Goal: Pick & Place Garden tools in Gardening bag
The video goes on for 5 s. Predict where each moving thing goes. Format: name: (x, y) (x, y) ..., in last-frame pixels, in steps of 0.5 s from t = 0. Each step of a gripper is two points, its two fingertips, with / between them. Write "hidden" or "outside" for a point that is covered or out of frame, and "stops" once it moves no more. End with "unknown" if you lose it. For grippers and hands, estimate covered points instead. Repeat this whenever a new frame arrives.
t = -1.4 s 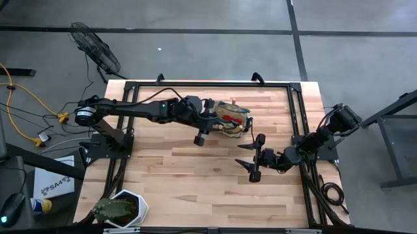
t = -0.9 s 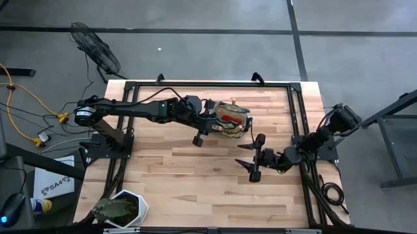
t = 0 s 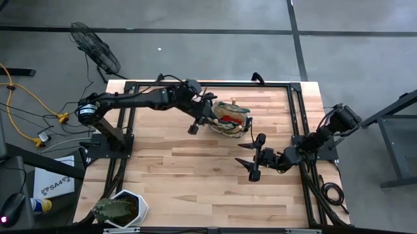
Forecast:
robot's left gripper: (219, 122)/(217, 124) (222, 124)/(221, 127) (220, 118)/(219, 121) (217, 114)/(216, 117) (217, 112)/(215, 119) (217, 106)/(215, 116) (215, 105)/(214, 110) (214, 108)/(214, 108) (213, 108)/(213, 108) (215, 106)/(215, 106) (211, 108)/(211, 108)

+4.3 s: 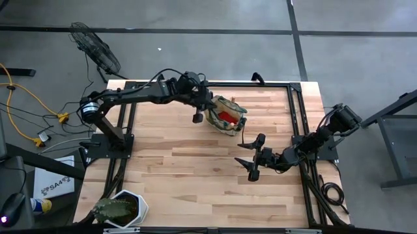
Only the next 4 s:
robot's left gripper: (216, 106)/(216, 106) (213, 102)/(213, 102) (203, 114)/(203, 114) (185, 115)/(185, 115) (175, 127)/(175, 127) (170, 128)/(170, 128) (170, 129)/(170, 129) (169, 132)/(169, 132) (161, 144)/(161, 144)
robot's right gripper: (235, 158)/(237, 146) (235, 157)/(237, 145) (242, 150)/(248, 139) (258, 145)/(261, 135) (258, 136)/(259, 125) (261, 135)/(260, 125) stops

